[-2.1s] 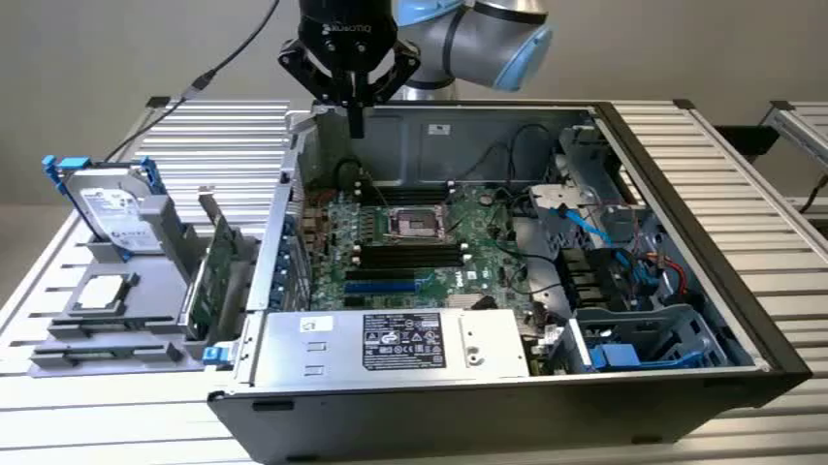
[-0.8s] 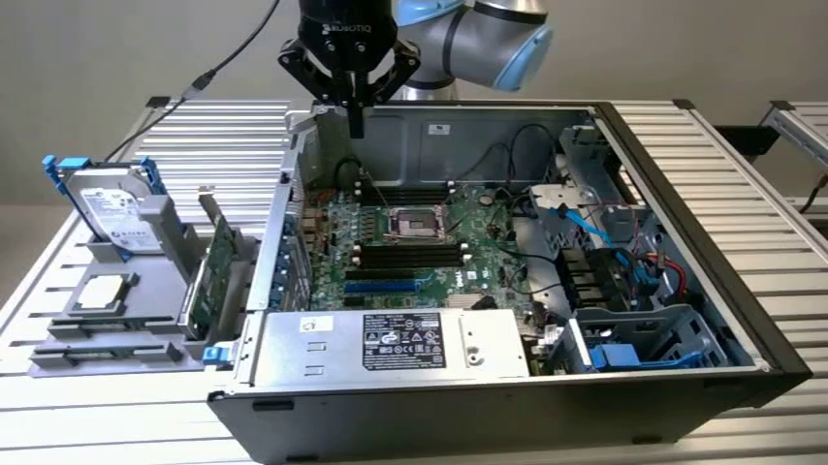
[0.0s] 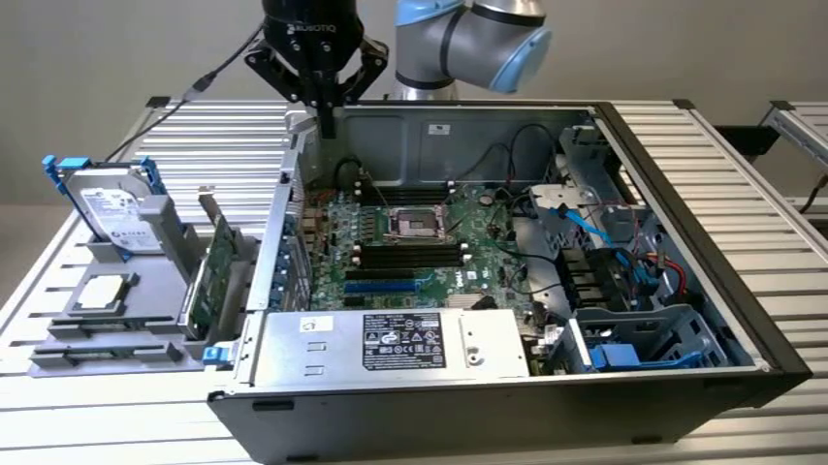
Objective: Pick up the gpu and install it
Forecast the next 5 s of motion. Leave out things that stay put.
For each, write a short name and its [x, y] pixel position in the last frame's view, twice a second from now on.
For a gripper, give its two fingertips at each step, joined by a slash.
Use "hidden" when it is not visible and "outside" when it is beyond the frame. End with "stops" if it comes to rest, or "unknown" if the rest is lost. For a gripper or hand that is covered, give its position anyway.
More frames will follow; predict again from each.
gripper: [329, 133]/[329, 133] [307, 133]/[307, 133] [285, 134]/[285, 134] [263, 135]/[263, 135] [240, 141]/[240, 141] [217, 148]/[216, 148] [204, 159]/[204, 159] [193, 171]/[192, 171] [176, 180]/[175, 180] stops

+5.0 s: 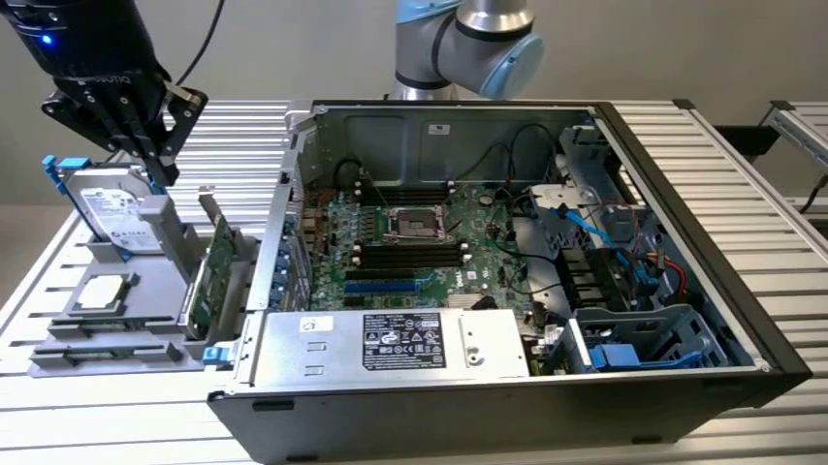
gripper: [170, 180]/[169, 180] [170, 180]/[169, 180] [177, 181]/[159, 180] [184, 184]/[150, 183] [186, 192]/[152, 192] [188, 201]/[155, 200] [190, 209]/[158, 209] [193, 216]/[160, 216] [196, 222]/[163, 223] [199, 228]/[165, 230] [205, 233]/[165, 235]

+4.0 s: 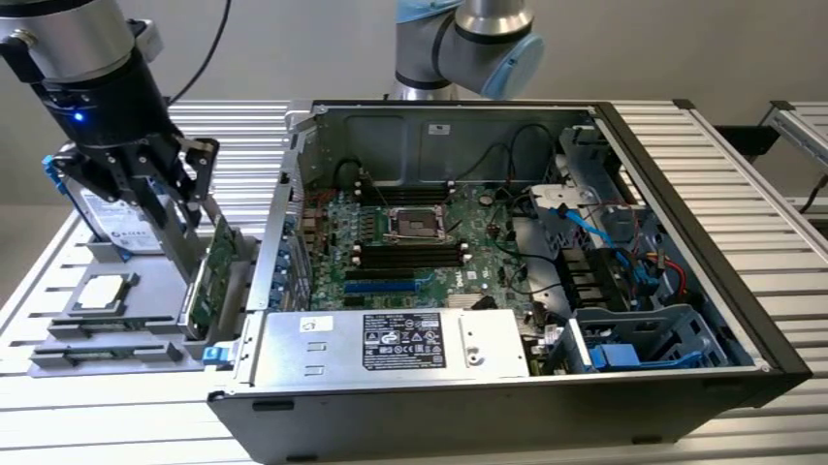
gripper: [196, 222]/[163, 223] [199, 228]/[165, 230] [205, 233]/[165, 235] [207, 238]/[168, 241] [210, 244]/[171, 247] [212, 249]/[174, 252] [215, 254]/[177, 257] [217, 259]/[180, 262] [218, 265]/[182, 267] [218, 269]/[182, 270] [217, 272]/[182, 272]

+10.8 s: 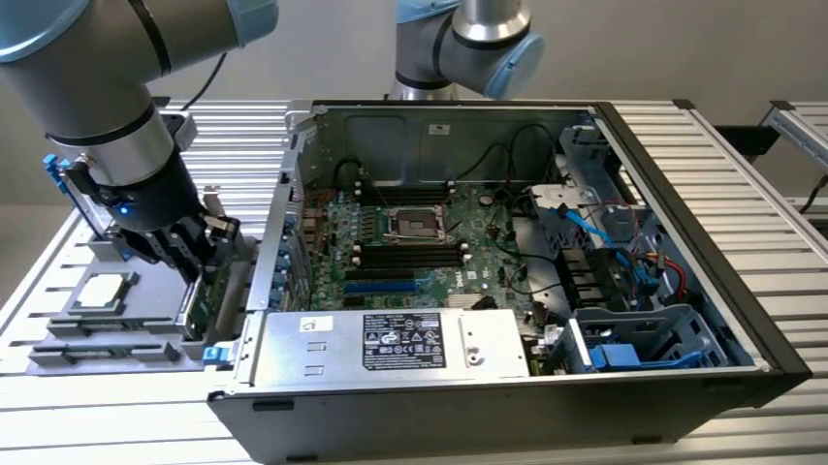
green graphics card: [210, 278] [210, 278] [210, 278] [210, 278] [207, 273] [204, 267] [201, 262] [198, 257] [194, 244] [189, 231] [185, 218]
gripper: [212, 279]/[197, 279] [212, 279]/[197, 279] [212, 279]/[198, 279] [212, 278]/[197, 278] [210, 275]/[195, 275] [208, 270]/[193, 270] [204, 262]/[188, 262] [200, 254]/[184, 254] [194, 243]/[178, 243] [188, 229]/[171, 228] [184, 212]/[166, 212]

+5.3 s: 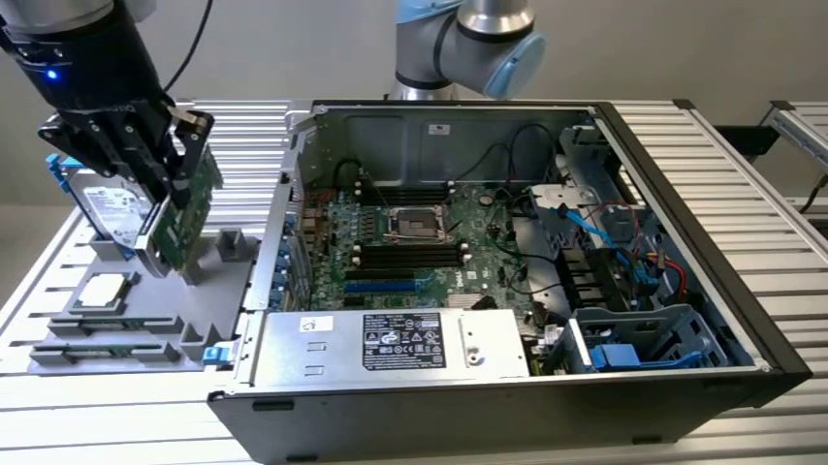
green graphics card: [182, 211] [186, 196] [197, 184] [208, 173] [218, 165] [236, 158] [258, 152] [283, 149] [308, 146] [335, 145] [361, 144]
gripper: [183, 202]/[165, 202] [189, 185]/[170, 185] [200, 170]/[181, 170] [213, 157]/[193, 157] [227, 144]/[206, 144] [244, 134]/[223, 134] [269, 130]/[249, 130] [295, 128]/[275, 127] [322, 127]/[301, 126] [348, 127]/[328, 126] [374, 127]/[354, 126]

